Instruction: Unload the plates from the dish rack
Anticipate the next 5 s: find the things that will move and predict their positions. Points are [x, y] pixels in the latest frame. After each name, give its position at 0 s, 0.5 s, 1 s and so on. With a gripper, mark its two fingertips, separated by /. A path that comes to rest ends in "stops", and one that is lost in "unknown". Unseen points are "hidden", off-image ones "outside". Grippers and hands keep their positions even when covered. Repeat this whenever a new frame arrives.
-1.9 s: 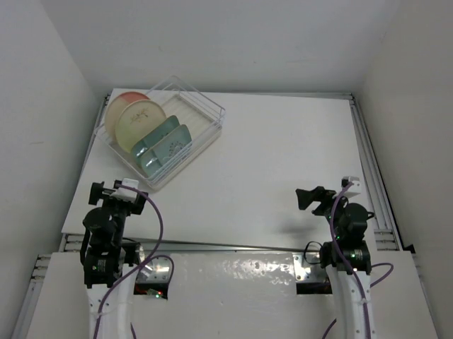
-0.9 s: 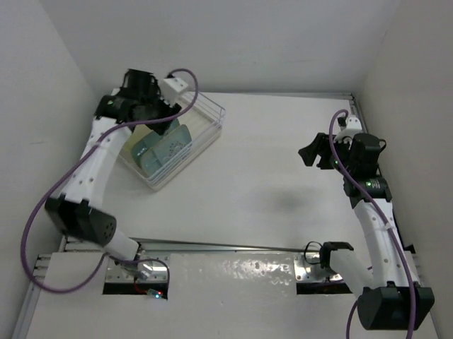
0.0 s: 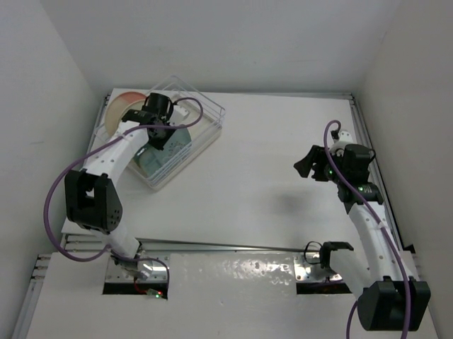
teal rectangular divided plate: [166, 150] [168, 133] [189, 129] [223, 160] [239, 195] [239, 201] stops
robot's left gripper: [158, 144]/[161, 147] [156, 124]/[159, 126] [170, 115]/[172, 116] [226, 159]/[227, 162] [236, 187]/[236, 189] [236, 190]/[237, 194] [240, 182]/[240, 189] [247, 163]/[249, 173] [157, 95]/[172, 105] [151, 129]/[158, 134] [151, 130]/[155, 132]
robot's right gripper: [296, 164]/[312, 166] [296, 165]/[311, 167] [294, 161]/[309, 162] [291, 162]/[306, 164] [293, 171]/[309, 173] [292, 174]/[309, 177] [292, 175]/[310, 177] [291, 170]/[309, 171] [290, 170]/[308, 170] [289, 173]/[306, 173] [290, 176]/[307, 176]

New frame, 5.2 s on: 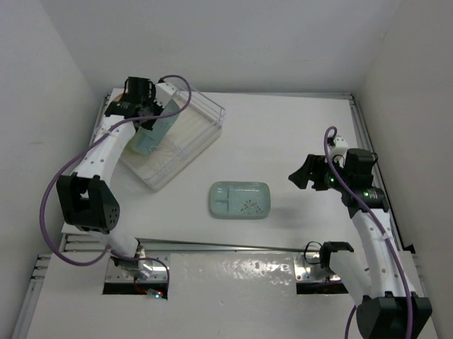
teal rectangular divided plate: [155, 126] [167, 104] [238, 165] [238, 191] [239, 194] [239, 196] stops
robot's left gripper: [149, 119]/[152, 122] [160, 96]/[163, 99] [238, 158]/[238, 162] [237, 181]/[237, 184] [240, 183]/[240, 187] [239, 180]/[240, 187] [242, 181]/[243, 186] [223, 153]/[229, 159] [199, 188]/[205, 193] [202, 195]/[205, 197] [204, 199]/[207, 201]
robot's right gripper: [290, 176]/[308, 176] [290, 179]/[308, 179] [287, 180]/[303, 180] [284, 189]/[299, 191] [282, 189]/[295, 195] [284, 189]/[299, 194] [284, 191]/[300, 195] [286, 190]/[301, 195] [287, 191]/[302, 197] [290, 194]/[306, 200] [292, 196]/[309, 201]

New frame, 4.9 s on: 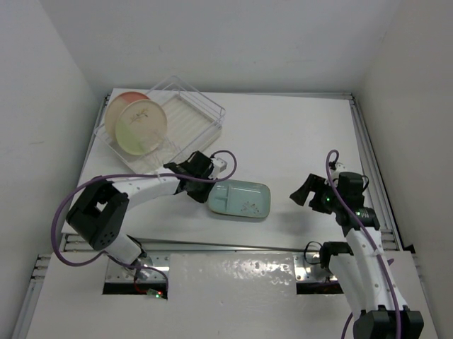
cream and green round plate: [141, 127] [141, 127] [141, 127] [141, 127] [141, 127] [141, 127] [141, 127] [141, 128] [140, 120] [140, 100] [174, 112]
robot's left gripper: [204, 199]/[207, 201] [207, 203]/[210, 206] [210, 186]/[216, 190] [216, 206]/[220, 210] [217, 203]/[221, 207] [201, 124]/[216, 133] [124, 105]/[142, 109] [133, 111]/[137, 113] [131, 104]/[136, 106] [127, 82]/[131, 83] [148, 71]/[152, 72]

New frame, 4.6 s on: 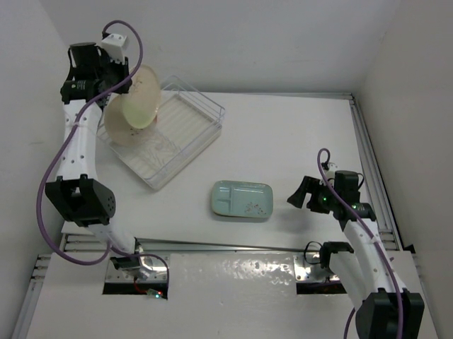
cream and green round plate: [141, 97] [184, 116] [228, 136] [268, 154] [268, 147] [272, 147] [294, 163] [302, 178] [310, 192] [315, 200] [315, 200]
robot's left gripper: [127, 79]/[132, 80] [163, 74]/[167, 76] [232, 109]/[235, 111] [261, 134]/[263, 135] [257, 130]/[260, 131] [255, 126]/[258, 127] [292, 155]/[295, 156] [309, 179]/[311, 180] [302, 181]/[305, 182] [298, 176]/[307, 177] [291, 161]/[303, 166]
robot's right gripper: [289, 199]/[306, 203] [288, 187]/[305, 191] [289, 182]/[305, 187] [291, 185]/[307, 192] [289, 187]/[305, 196] [289, 187]/[304, 196] [314, 170]/[334, 179] [316, 183]/[336, 193] [319, 184]/[341, 195] [324, 182]/[347, 193] [324, 182]/[347, 192]

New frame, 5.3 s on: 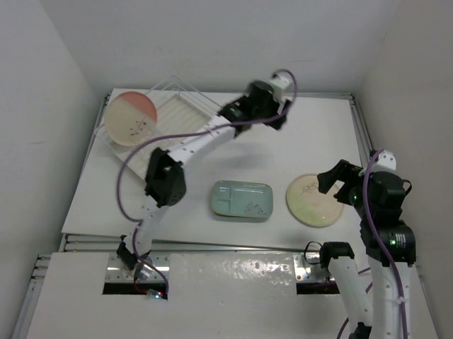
cream and pink round plate: [130, 119] [130, 119] [130, 119] [131, 119] [132, 116] [129, 102] [131, 86] [195, 98] [209, 113] [209, 120] [212, 124]
robot's left gripper: [270, 111]/[284, 119] [104, 79]/[129, 82] [106, 106]/[119, 109] [114, 107]/[120, 110] [118, 102]/[121, 103] [113, 88]/[117, 89] [111, 73]/[115, 74] [178, 77]/[181, 79] [190, 92]/[192, 94] [193, 98]/[195, 99] [198, 98]/[199, 99]
robot's right gripper: [320, 175]/[345, 183] [303, 173]/[326, 178] [300, 174]/[321, 179] [301, 175]/[321, 179] [302, 174]/[321, 178] [301, 170]/[320, 174] [298, 164]/[316, 168] [262, 124]/[280, 123] [236, 115]/[250, 111] [233, 111]/[235, 111] [229, 118]/[230, 117]

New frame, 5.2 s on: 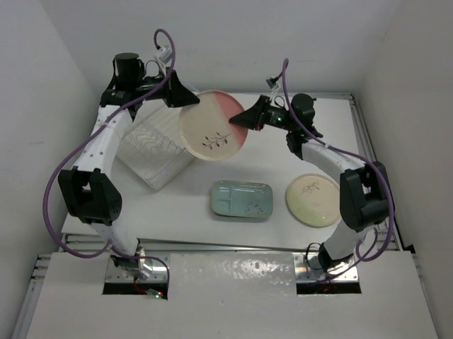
cream and pink round plate: [213, 125] [225, 144] [297, 149] [324, 184] [322, 188] [320, 197] stops
robot's left gripper: [198, 98]/[199, 99] [185, 99]/[196, 102] [163, 93]/[179, 97] [142, 100]/[158, 101] [144, 100]/[159, 102] [145, 100]/[160, 102] [146, 100]/[160, 102] [146, 101]/[161, 102] [144, 99]/[159, 101] [123, 119]/[142, 123] [107, 126]/[132, 129]
robot's right gripper: [231, 119]/[231, 118] [242, 135]/[243, 136] [310, 150]/[311, 152] [335, 188]/[335, 191] [332, 194]/[333, 198] [332, 201]/[335, 213] [330, 212]/[333, 226] [331, 216]/[333, 223] [344, 190]/[357, 215] [391, 174]/[419, 198] [387, 175]/[419, 195]

